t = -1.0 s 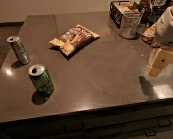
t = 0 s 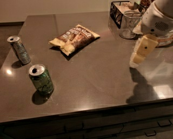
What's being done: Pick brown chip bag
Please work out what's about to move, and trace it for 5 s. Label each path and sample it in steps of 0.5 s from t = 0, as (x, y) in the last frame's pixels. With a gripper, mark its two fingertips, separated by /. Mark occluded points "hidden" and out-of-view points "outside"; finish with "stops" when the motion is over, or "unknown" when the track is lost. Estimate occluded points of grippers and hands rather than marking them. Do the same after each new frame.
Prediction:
brown chip bag: (74, 39) (74, 39) (74, 39) (74, 39) (74, 39) (74, 39) (74, 39) (74, 39) (74, 39) (73, 38) (73, 36)
robot gripper with yellow fingers: (133, 66)/(134, 52) (118, 57)/(120, 43) (105, 50)/(107, 37) (92, 47)/(93, 35) (82, 45)/(82, 33) (81, 46)/(78, 34) (83, 48)/(75, 36) (83, 47)/(75, 36) (79, 44)/(75, 38) (75, 38)/(73, 35) (74, 34)/(73, 31)

